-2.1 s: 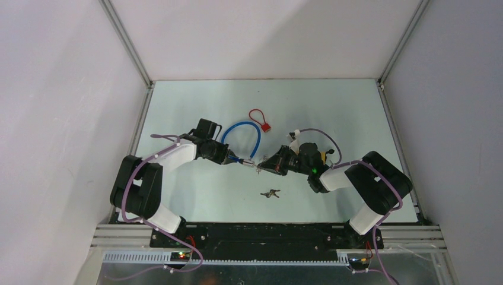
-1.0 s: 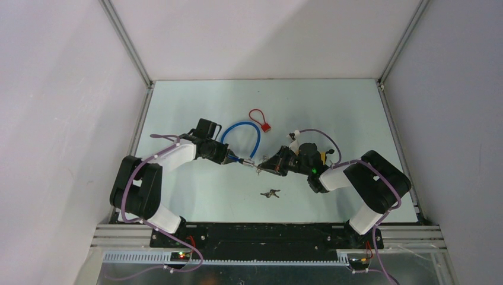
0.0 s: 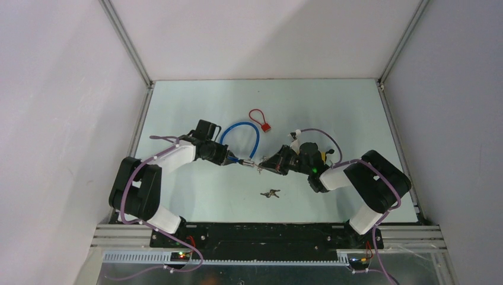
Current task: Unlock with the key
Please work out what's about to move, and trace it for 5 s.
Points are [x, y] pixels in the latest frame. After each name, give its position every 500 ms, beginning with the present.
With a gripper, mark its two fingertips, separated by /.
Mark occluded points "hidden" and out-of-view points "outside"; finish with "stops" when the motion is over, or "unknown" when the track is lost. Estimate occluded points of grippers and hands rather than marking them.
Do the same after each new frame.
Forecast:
small silver cable-lock keys: [259, 168] [259, 168] [259, 168] [259, 168] [259, 168] [259, 168] [257, 168] [252, 167] stops
robot's right gripper: [260, 164]/[260, 164] [259, 165]/[259, 165] [259, 165]/[259, 165] [259, 166]/[259, 166] [259, 166]/[259, 166] [258, 166]/[258, 166] [257, 165]/[257, 165] [251, 162]/[251, 162] [246, 163]/[246, 163] [250, 154]/[255, 155] [253, 160]/[259, 151]

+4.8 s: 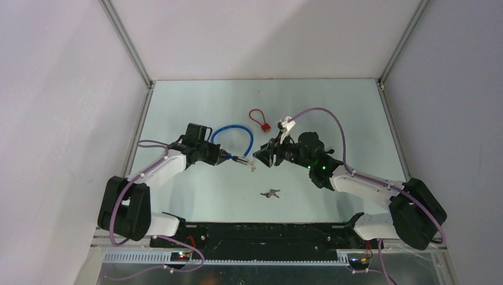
blue cable lock: [233, 144] [234, 144] [235, 144] [236, 144] [234, 146] [237, 146] [241, 143] [231, 137] [202, 137] [182, 139] [181, 143]
small silver cable-lock keys: [252, 166] [251, 165] hidden hidden [248, 165] [246, 174] [248, 176] [212, 169] [187, 166] [171, 173] [167, 188]
robot's left gripper: [228, 156]/[229, 155] [229, 155]/[230, 154] [230, 155]/[230, 154] [229, 153]/[230, 153] [228, 155]/[228, 154] [227, 163]/[227, 162] [226, 164]/[226, 163] [201, 153]/[201, 152] [161, 157]/[161, 156] [152, 161]/[152, 160] [142, 158]/[155, 141]
robot's right gripper: [254, 154]/[260, 148] [251, 168]/[255, 158] [250, 167]/[253, 159] [250, 164]/[250, 164] [248, 163]/[248, 163] [243, 165]/[247, 166] [245, 164]/[254, 156] [267, 158]/[279, 152] [280, 150]/[293, 147] [301, 146]/[317, 148] [311, 146]/[332, 154]

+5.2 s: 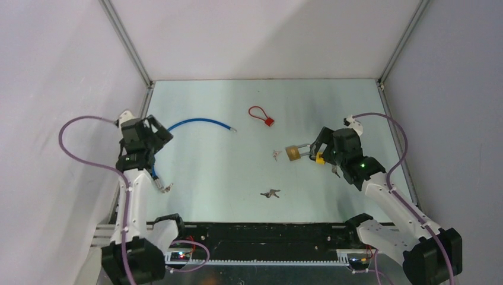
brass padlock: [298, 152] [298, 152] [298, 152] [298, 152] [294, 153] hidden hidden [251, 168] stops
robot's left gripper: [149, 147]/[166, 133] [162, 139]/[187, 134] [158, 145]/[183, 138] [160, 145]/[185, 139] [161, 145]/[186, 139] [164, 144]/[189, 139] stops
robot's right gripper: [312, 146]/[333, 155] [304, 144]/[324, 155] [293, 144]/[308, 157] [291, 148]/[303, 159] [287, 154]/[298, 160] [283, 159]/[296, 159] [249, 172]/[260, 166] [244, 176]/[262, 166] [255, 171]/[274, 164] [274, 170]/[294, 166] [280, 165]/[296, 165]

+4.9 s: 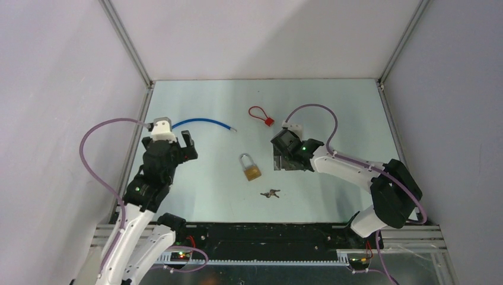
silver padlock keys on a ring: hidden hidden [335, 168] [335, 169] [330, 171] [295, 163] [272, 159] [259, 161] [257, 161] [256, 158] [249, 149]
robot's left gripper: [166, 145]/[191, 141] [178, 145]/[202, 143] [183, 149]/[206, 148] [185, 150]/[208, 149] [188, 151]/[211, 150] [210, 151]/[229, 150] [228, 141]/[244, 139] [245, 139]/[255, 137] [259, 157]/[265, 156] [258, 152]/[258, 152] [245, 139]/[245, 139]
robot's right gripper: [279, 166]/[297, 165] [290, 164]/[306, 165] [327, 162]/[335, 165] [332, 167]/[338, 170] [333, 170]/[333, 170] [296, 157]/[296, 157] [264, 157]/[264, 157] [257, 165]/[257, 165] [257, 164]/[257, 164] [257, 160]/[257, 160] [254, 160]/[262, 152]

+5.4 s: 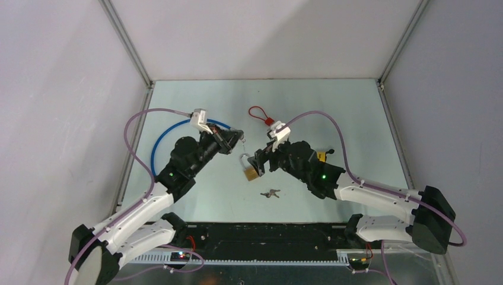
silver padlock keys on a ring: [244, 141] [238, 123] [249, 123] [248, 124] [250, 125] [251, 126] [251, 126] [250, 129] [253, 136] [262, 148] [271, 159]
robot's left gripper: [241, 130]/[241, 130] [239, 110]/[239, 110] [246, 115]/[246, 115] [246, 112]/[246, 112] [250, 114]/[250, 114] [250, 115]/[250, 115] [249, 116]/[249, 116] [251, 116]/[251, 116] [235, 119]/[245, 117] [220, 151]/[238, 142] [225, 169]/[245, 160]
robot's right gripper: [249, 158]/[267, 144] [262, 109]/[270, 103] [252, 120]/[253, 115] [249, 122]/[249, 119] [248, 124]/[248, 121] [248, 123]/[248, 121] [250, 122]/[250, 120] [250, 121]/[250, 121] [254, 129]/[254, 129] [271, 152]/[271, 152] [274, 158]/[274, 158]

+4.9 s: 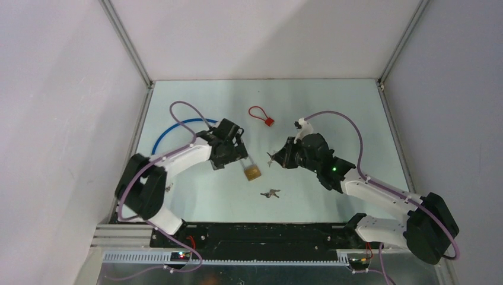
silver padlock keys on a ring: [270, 159] [273, 160] [273, 161] [273, 163] [271, 166] [266, 170] [260, 174] stops
robot's left gripper: [224, 166]/[244, 157] [232, 171]/[252, 163] [239, 173]/[257, 166] [239, 173]/[257, 168] [244, 172]/[255, 168] [241, 165]/[252, 159] [243, 164]/[254, 157] stops
robot's right gripper: [273, 157]/[273, 157] [276, 160]/[276, 160] [277, 159]/[277, 159] [278, 159]/[278, 159] [273, 165]/[273, 165] [263, 173]/[263, 173] [260, 174]/[260, 174] [261, 172]/[261, 172] stops

